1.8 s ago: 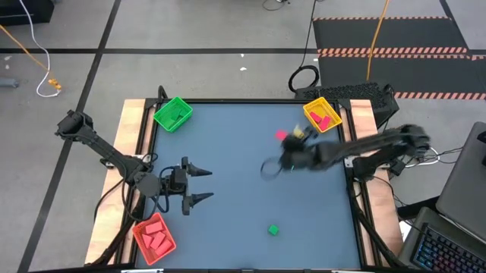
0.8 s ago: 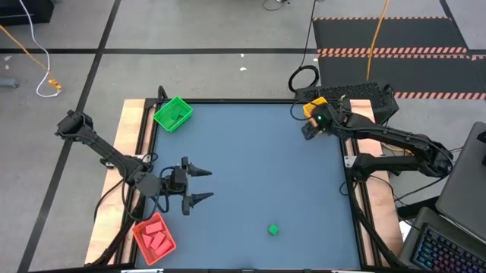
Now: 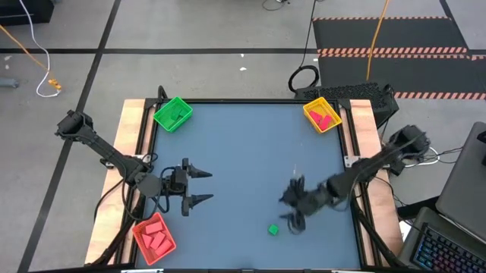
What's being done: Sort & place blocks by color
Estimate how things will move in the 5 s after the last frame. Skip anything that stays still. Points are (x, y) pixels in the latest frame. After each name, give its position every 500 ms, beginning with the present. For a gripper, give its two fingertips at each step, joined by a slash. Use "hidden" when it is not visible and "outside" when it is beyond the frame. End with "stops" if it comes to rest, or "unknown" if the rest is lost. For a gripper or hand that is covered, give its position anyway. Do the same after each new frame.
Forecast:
green cube: (273, 229) (273, 229) (271, 227) (255, 209) (233, 183) (230, 176) (231, 174) (230, 170) (214, 139) hidden hidden
robot's left gripper: (213, 176)/(214, 195) (213, 176)/(214, 195) (213, 176)/(214, 195) (213, 175)/(214, 195) (214, 171)/(217, 191) (225, 169)/(226, 186) (231, 160)/(233, 175) (232, 169)/(233, 176) (215, 140)/(219, 146) (182, 103)/(188, 107) (175, 111)/(180, 113)
robot's right gripper: (279, 214)/(279, 199) (275, 236)/(272, 221) (271, 232)/(270, 220) (256, 220)/(255, 210) (232, 190)/(231, 182) (230, 178)/(229, 171) (231, 177)/(230, 170) (231, 175)/(230, 168) (238, 174)/(238, 162) (246, 186)/(245, 174) (248, 186)/(246, 174)

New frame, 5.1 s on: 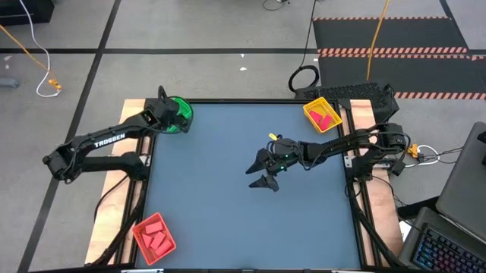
robot's left gripper: (173, 111)/(181, 115) (174, 113)/(186, 119) (215, 134)/(217, 144) (209, 164)/(209, 164) (196, 165)/(196, 165) (191, 164)/(191, 164) stops
robot's right gripper: (249, 186)/(246, 174) (249, 184)/(247, 172) (263, 170)/(263, 155) (288, 158)/(288, 158) (297, 162)/(297, 162) (300, 162)/(300, 162) stops

